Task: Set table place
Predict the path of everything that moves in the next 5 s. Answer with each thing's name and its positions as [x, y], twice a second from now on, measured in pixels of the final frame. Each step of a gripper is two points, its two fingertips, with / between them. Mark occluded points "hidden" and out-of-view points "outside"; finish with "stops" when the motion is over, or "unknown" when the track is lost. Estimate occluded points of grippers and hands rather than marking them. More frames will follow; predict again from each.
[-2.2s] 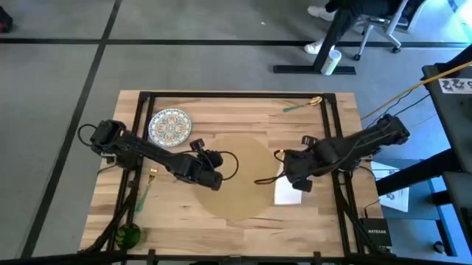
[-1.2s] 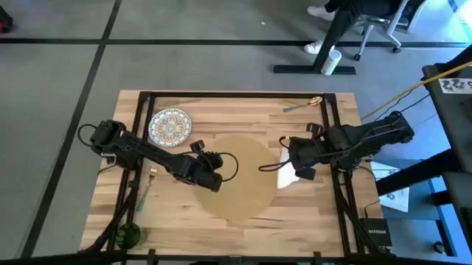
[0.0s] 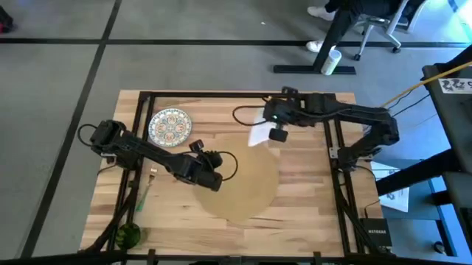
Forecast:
white folded napkin: [262, 127] [254, 124] [250, 114] [249, 104] [242, 138] [243, 157] [245, 164] [245, 169] stops
left gripper: [213, 178]/[217, 168] [213, 176]/[216, 166] [212, 176]/[216, 166] [212, 176]/[216, 166] [212, 176]/[216, 166] [212, 176]/[216, 166] [212, 176]/[216, 166] [212, 176]/[216, 166] [217, 175]/[220, 166] [227, 172]/[228, 167] [231, 172]/[232, 168]
right gripper: [268, 115]/[268, 112] [256, 112]/[256, 109] [252, 99]/[252, 96] [249, 99]/[249, 96] [244, 136]/[244, 133] [245, 160]/[245, 157] [244, 170]/[244, 167] [244, 178]/[243, 171] [245, 179]/[243, 166] [249, 176]/[246, 159] [274, 173]/[268, 155]

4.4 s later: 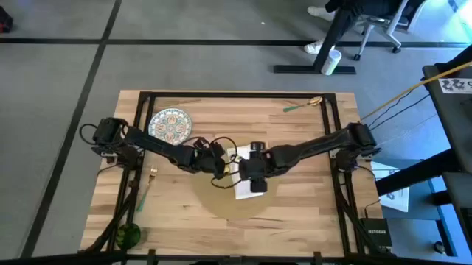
left gripper: [226, 172]/[228, 167] [230, 172]/[231, 168] [237, 161]/[237, 158] [235, 157]/[235, 155] [232, 157]/[232, 155] [234, 156]/[234, 154] stops
right gripper: [246, 176]/[243, 159] [270, 173]/[265, 156] [272, 165]/[273, 153] [270, 168]/[271, 157] [266, 168]/[268, 157] stops

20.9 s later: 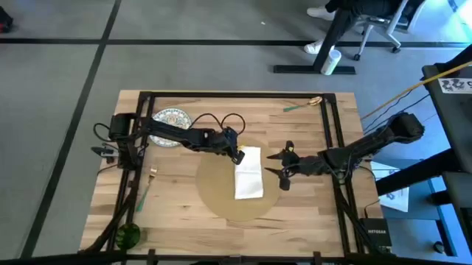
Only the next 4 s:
left gripper: [243, 153]/[243, 149] [242, 152]/[243, 148] [242, 152]/[243, 148] [242, 155]/[243, 151] [242, 158]/[243, 155] [241, 160]/[241, 156] [239, 174]/[239, 170] [236, 194]/[237, 188] [234, 207]/[237, 191]
right gripper: [264, 168]/[266, 158] [264, 168]/[266, 158] [264, 168]/[266, 158] [264, 168]/[266, 158] [264, 168]/[266, 158] [264, 168]/[266, 158] [265, 174]/[266, 164] [263, 184]/[263, 176] [261, 187]/[261, 179]

